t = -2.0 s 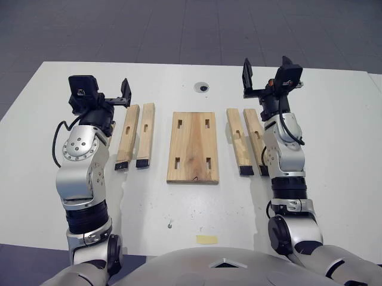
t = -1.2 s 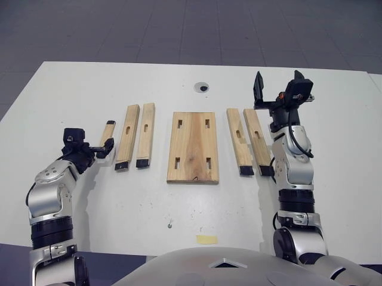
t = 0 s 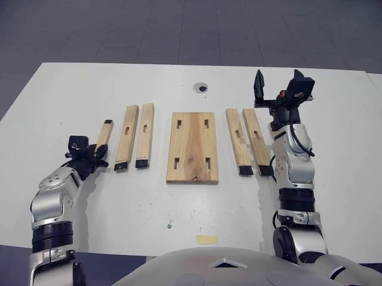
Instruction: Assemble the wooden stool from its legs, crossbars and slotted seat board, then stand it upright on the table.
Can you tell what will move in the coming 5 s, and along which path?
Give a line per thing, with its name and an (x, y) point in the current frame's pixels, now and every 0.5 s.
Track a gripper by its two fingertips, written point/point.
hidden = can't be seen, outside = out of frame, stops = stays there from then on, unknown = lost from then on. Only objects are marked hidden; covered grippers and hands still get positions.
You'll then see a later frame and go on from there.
short wooden crossbar: (104, 138) (131, 70) (160, 81) (189, 92) (215, 102) (238, 110) (261, 118) (259, 117) (258, 116) stops
slotted wooden leg: (239, 141) (239, 141) (239, 141) (239, 141) (239, 141) (239, 141) (239, 141) (241, 140) (242, 139) (246, 139) (247, 137)
left gripper: (95, 145)/(107, 145) (119, 78)/(134, 82) (148, 87)/(161, 93) (176, 96)/(188, 104) (178, 97)/(193, 104) (140, 85)/(165, 87) (101, 73)/(138, 70) (105, 74)/(142, 73) (109, 76)/(147, 76) (106, 74)/(145, 75) (109, 75)/(148, 76)
right gripper: (259, 69)/(295, 69) (226, 63)/(233, 70) (219, 67)/(226, 75) (211, 71)/(218, 79) (216, 79)/(223, 86) (241, 91)/(248, 97) (265, 104)/(273, 107) (262, 102)/(270, 106) (259, 101)/(267, 104) (256, 104)/(265, 104) (257, 95)/(267, 95)

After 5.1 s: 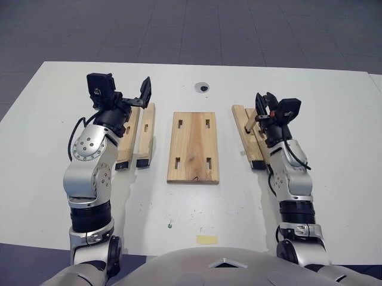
short wooden crossbar: (255, 115) (252, 115) (253, 115) (254, 115) (255, 115) (255, 115) (252, 115) (250, 116) (252, 116) (249, 115) (240, 106)
slotted wooden leg: (248, 136) (248, 136) (248, 136) (248, 136) (248, 136) (248, 136) (247, 137) (246, 137) (246, 137) (244, 136) (232, 125)
slotted wooden leg: (262, 141) (263, 141) (263, 141) (263, 141) (263, 141) (263, 141) (263, 140) (266, 137) stops
left gripper: (110, 76)/(149, 76) (110, 76)/(149, 76) (109, 76)/(148, 74) (110, 80)/(148, 80) (110, 85)/(148, 85) (110, 91)/(147, 90) (108, 98)/(145, 98) (109, 100)/(145, 100) (111, 100)/(147, 101) (110, 100)/(146, 100) (121, 90)/(152, 89)
right gripper: (258, 93)/(268, 92) (255, 48)/(284, 46) (233, 58)/(266, 54) (256, 55)/(288, 56) (279, 51)/(310, 57) (286, 67)/(314, 73) (240, 146)/(262, 136) (238, 154)/(261, 144) (235, 153)/(260, 142) (237, 149)/(256, 142) (232, 141)/(248, 135)

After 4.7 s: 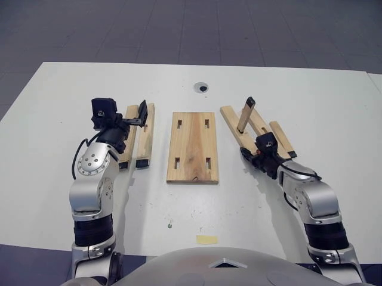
short wooden crossbar: (246, 115) (237, 101) (228, 86) (218, 71) (206, 63) (176, 71) (160, 92) (147, 113) (140, 124) (152, 129) (165, 144)
slotted wooden leg: (242, 135) (224, 118) (207, 100) (189, 82) (173, 70) (142, 74) (129, 90) (118, 111) (114, 125) (123, 125) (131, 134)
slotted wooden seat board: (193, 147) (193, 147) (193, 147) (193, 147) (193, 147) (193, 147) (186, 149) (183, 150) stops
left gripper: (109, 99)/(145, 99) (129, 83)/(157, 81) (149, 67)/(169, 63) (168, 50)/(180, 45) (154, 39)/(165, 31) (123, 46)/(133, 39) (111, 64)/(121, 59) (100, 87)/(110, 83) (95, 103)/(105, 99) (106, 103)/(118, 100) (116, 116)/(132, 115)
right gripper: (241, 148)/(255, 142) (227, 137)/(243, 129) (213, 127)/(230, 117) (199, 116)/(217, 104) (206, 117)/(223, 103) (225, 141)/(245, 122) (206, 170)/(221, 144) (201, 170)/(217, 144) (209, 161)/(227, 137) (211, 153)/(231, 129) (212, 150)/(233, 125)

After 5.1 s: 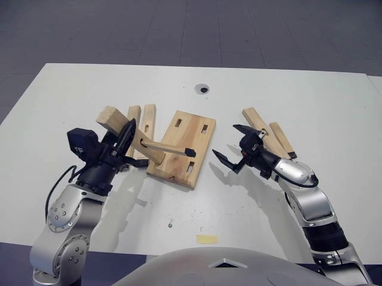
short wooden crossbar: (168, 148) (181, 130) (188, 125) (196, 119) (200, 116) (200, 116) (200, 116) (200, 116) (204, 118) (212, 120) (217, 121)
slotted wooden leg: (133, 136) (149, 118) (156, 117) (163, 115) (167, 114) (167, 114) (167, 114) (167, 114) (171, 117) (180, 123) (186, 126)
slotted wooden seat board: (183, 149) (190, 136) (192, 131) (194, 127) (195, 124) (195, 124) (195, 124) (195, 124) (197, 125) (199, 126) (198, 128)
slotted wooden leg: (128, 137) (128, 137) (128, 137) (128, 137) (128, 137) (128, 137) (126, 136) (118, 98) (143, 40) (201, 45) (214, 51)
left gripper: (118, 119)/(134, 119) (137, 102)/(153, 100) (106, 75)/(131, 70) (74, 48)/(109, 41) (74, 74)/(111, 69) (105, 141)/(134, 142) (111, 145)/(131, 148) (104, 112)/(121, 117) (121, 59)/(140, 70) (168, 58)/(184, 78) (179, 65)/(193, 85)
right gripper: (212, 150)/(233, 125) (213, 146)/(234, 123) (214, 146)/(236, 123) (215, 145)/(237, 123) (215, 147)/(237, 125) (215, 148)/(237, 128) (217, 145)/(240, 125) (240, 100)/(267, 90) (250, 31)/(269, 43) (228, 13)/(230, 36) (239, 5)/(239, 21)

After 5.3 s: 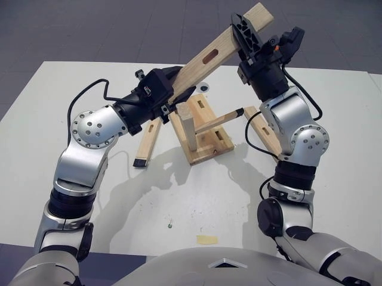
slotted wooden leg: (188, 127) (188, 127) (188, 127) (192, 128) (199, 128) stops
slotted wooden leg: (216, 55) (255, 56) (279, 73) (270, 92) (258, 105) (257, 106) (255, 106) (254, 106) (255, 105) stops
left gripper: (182, 67)/(196, 87) (167, 48)/(191, 75) (173, 77)/(200, 105) (188, 104)/(210, 126) (194, 103)/(214, 120) (193, 104)/(213, 120) stops
right gripper: (233, 14)/(237, 29) (278, 22)/(279, 34) (296, 44)/(299, 53) (275, 68)/(283, 71) (253, 86)/(266, 83) (250, 87)/(265, 84) (247, 88)/(263, 85) (247, 87)/(264, 84) (248, 85)/(265, 82) stops

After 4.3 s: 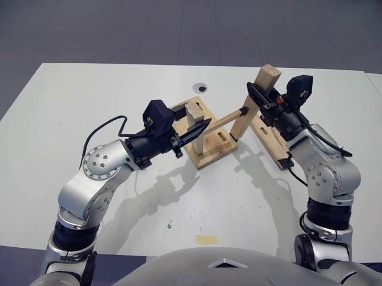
short wooden crossbar: (223, 121) (223, 120) (223, 120) (224, 120) (219, 116) (219, 112) stops
slotted wooden leg: (196, 129) (196, 129) (196, 129) (196, 129) (192, 125) stops
slotted wooden seat board: (201, 132) (201, 132) (201, 132) (201, 132) (197, 129) stops
slotted wooden leg: (254, 103) (254, 102) (253, 102) (254, 102) (248, 95) (249, 88) (248, 87) (246, 91) stops
left gripper: (191, 104)/(211, 119) (191, 104)/(211, 118) (191, 104)/(211, 118) (191, 104)/(211, 119) (186, 101)/(207, 115) (185, 101)/(206, 115) (185, 101)/(206, 113) stops
right gripper: (248, 83)/(264, 80) (247, 83)/(264, 80) (246, 82)/(264, 80) (244, 83)/(263, 80) (239, 75)/(258, 73) (241, 67)/(261, 66) (238, 68)/(259, 67) (235, 74)/(255, 71) (235, 75)/(255, 72) (236, 74)/(256, 72) (240, 71)/(257, 71)

